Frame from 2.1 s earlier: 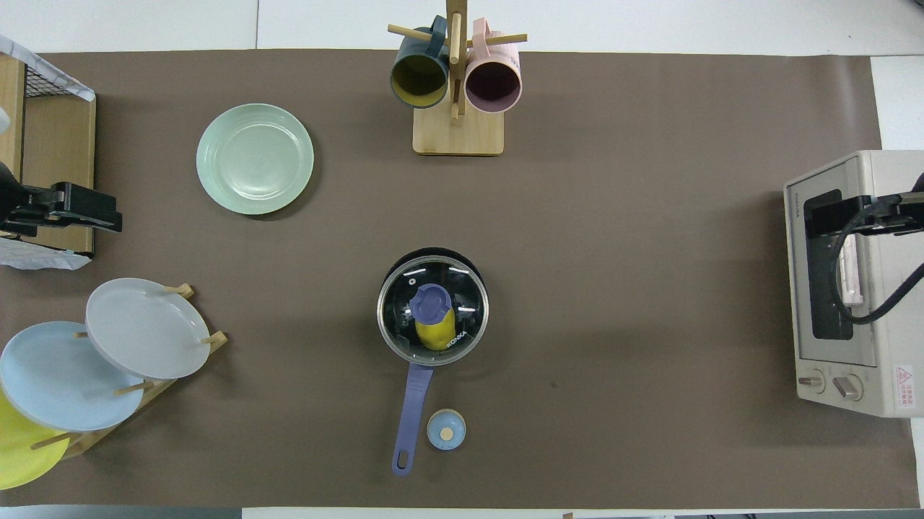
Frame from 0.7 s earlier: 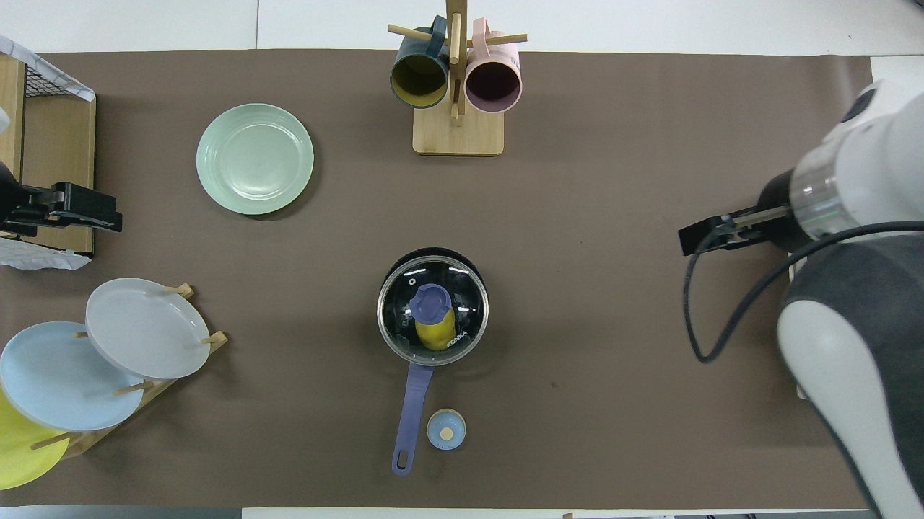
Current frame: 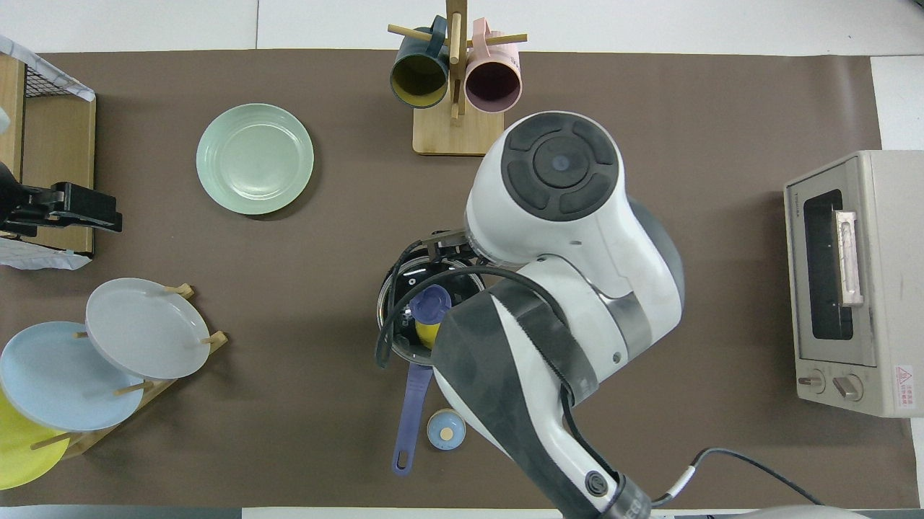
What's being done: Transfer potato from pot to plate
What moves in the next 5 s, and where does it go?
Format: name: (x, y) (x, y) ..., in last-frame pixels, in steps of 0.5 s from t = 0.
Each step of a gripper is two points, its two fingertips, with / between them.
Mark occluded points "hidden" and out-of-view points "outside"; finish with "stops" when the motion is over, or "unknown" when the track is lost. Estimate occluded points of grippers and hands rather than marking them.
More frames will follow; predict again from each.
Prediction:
glass lid with blue knob: (432, 308) (432, 308) (432, 308) hidden hidden hidden hidden hidden (500, 261) (599, 223) (667, 239)
robot's left gripper: (112, 221)/(32, 226) (112, 221)/(32, 226) (112, 221)/(32, 226) (112, 221)/(32, 226) (112, 221)/(32, 226) (112, 221)/(32, 226) (112, 220)/(32, 225) (120, 220)/(41, 224) (231, 220)/(155, 228) (384, 266)/(319, 271) (454, 293)/(401, 296)
robot's right gripper: (520, 236)/(454, 248) (456, 263)/(395, 277) (460, 263)/(403, 278) (451, 284)/(395, 300) (453, 287)/(399, 302) (448, 290)/(405, 302) (447, 291)/(409, 302) (451, 287)/(412, 297) (502, 241)/(462, 253) (650, 188)/(614, 204) (700, 235)/(667, 249)

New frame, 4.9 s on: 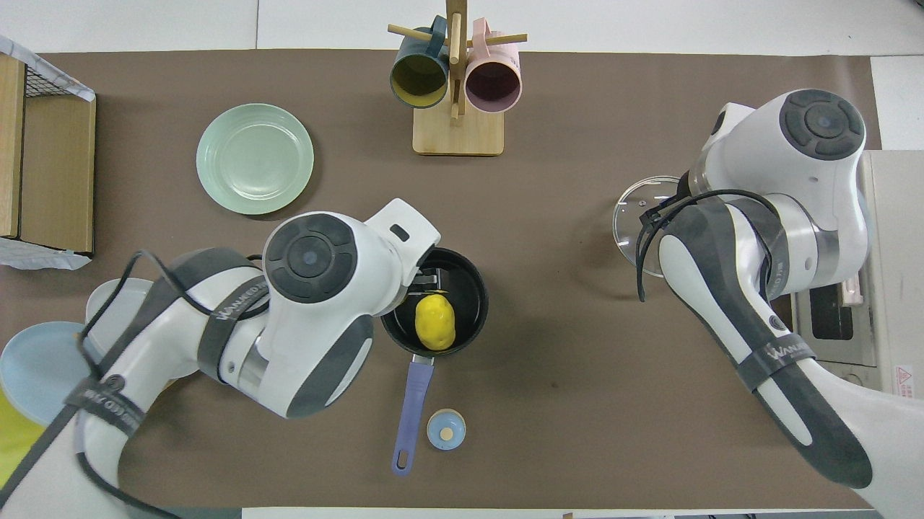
glass lid with blue knob: (663, 225) (678, 276) stops
yellow potato: (435, 321) (435, 321) (435, 321) (433, 320) (429, 315) (384, 279) (293, 207) (258, 173) (246, 160) stops
robot's left gripper: (449, 288)/(394, 291) (455, 297)/(402, 300) (458, 311)/(406, 313) (461, 317)/(412, 319) (453, 318)/(418, 319) (413, 268)/(373, 275) (249, 171)/(209, 180) (253, 153)/(220, 157) (260, 158)/(226, 159) (229, 128)/(175, 131) (96, 158)/(20, 165)
robot's right gripper: (697, 222)/(663, 237) (701, 255)/(665, 270) (741, 215)/(683, 230) (833, 217)/(762, 230) (847, 223)/(775, 234) (871, 214)/(795, 225) (874, 214)/(798, 224) (884, 215)/(808, 223) (891, 216)/(814, 223) stops

